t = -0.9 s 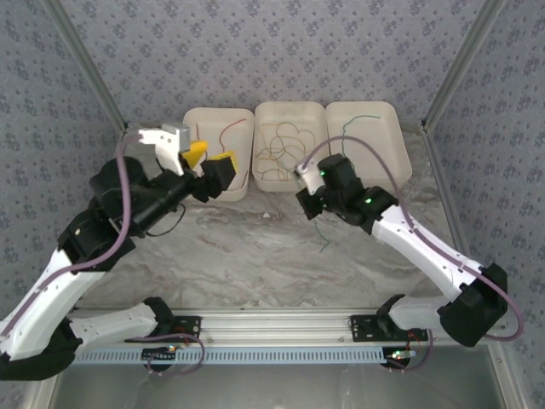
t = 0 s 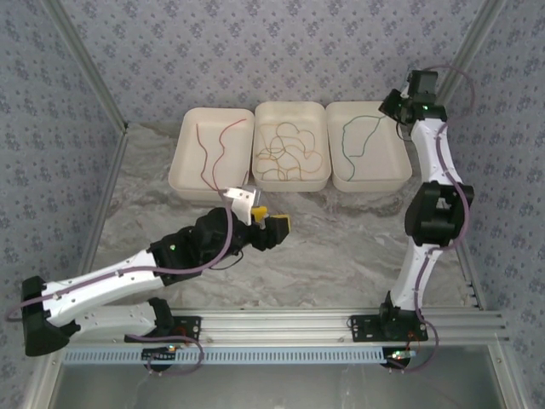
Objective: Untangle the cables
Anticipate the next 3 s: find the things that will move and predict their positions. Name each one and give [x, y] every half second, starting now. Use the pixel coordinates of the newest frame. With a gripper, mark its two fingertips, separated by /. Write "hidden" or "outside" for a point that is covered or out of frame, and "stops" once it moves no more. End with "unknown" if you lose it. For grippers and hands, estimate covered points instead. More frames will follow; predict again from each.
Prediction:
robot's left gripper: [266, 210]/[287, 217] [233, 150]/[258, 155] [206, 147]/[233, 142] [148, 211]/[174, 191] [145, 214]/[176, 206] [146, 205]/[175, 198] [145, 200]/[174, 194]
robot's right gripper: [389, 105]/[389, 105] [366, 128]/[372, 131] [371, 126]/[385, 132] [382, 172]/[415, 184] [372, 219]/[403, 224] [366, 202]/[396, 204] [365, 191]/[394, 192]

